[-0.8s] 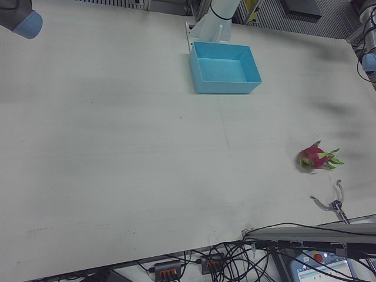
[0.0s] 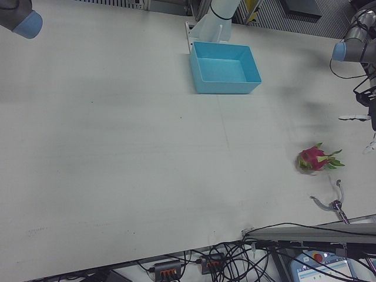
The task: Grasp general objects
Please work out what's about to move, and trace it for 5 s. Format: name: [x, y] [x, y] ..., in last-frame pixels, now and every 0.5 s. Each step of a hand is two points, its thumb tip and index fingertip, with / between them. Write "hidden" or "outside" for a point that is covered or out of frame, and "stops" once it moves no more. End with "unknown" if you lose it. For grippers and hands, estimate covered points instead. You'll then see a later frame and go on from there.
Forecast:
pink dragon fruit: [316, 159] [315, 160] [315, 160] [315, 160] [315, 160] [316, 159] [316, 157] [317, 152] [318, 147] [301, 119] [288, 94]
five-fingered robot hand: [339, 118]/[364, 153] [311, 131]/[330, 165] [303, 137]/[322, 170] [302, 142]/[320, 174] [301, 146]/[319, 177] [302, 147]/[321, 179] [303, 146]/[322, 175] [304, 143]/[323, 168] [304, 140]/[324, 162] [294, 107]/[298, 133] [286, 82]/[282, 107]

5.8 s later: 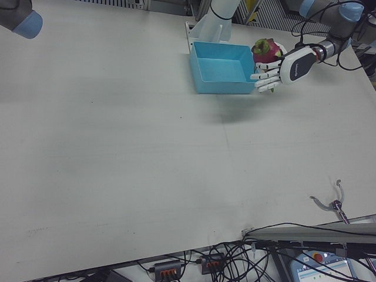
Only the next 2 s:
pink dragon fruit: [267, 54] [251, 47] [236, 40] [227, 48] [220, 59]
five-fingered robot hand: [273, 43]/[256, 65] [257, 36]/[240, 57] [242, 30]/[225, 50] [244, 22]/[220, 46] [251, 15]/[219, 43]

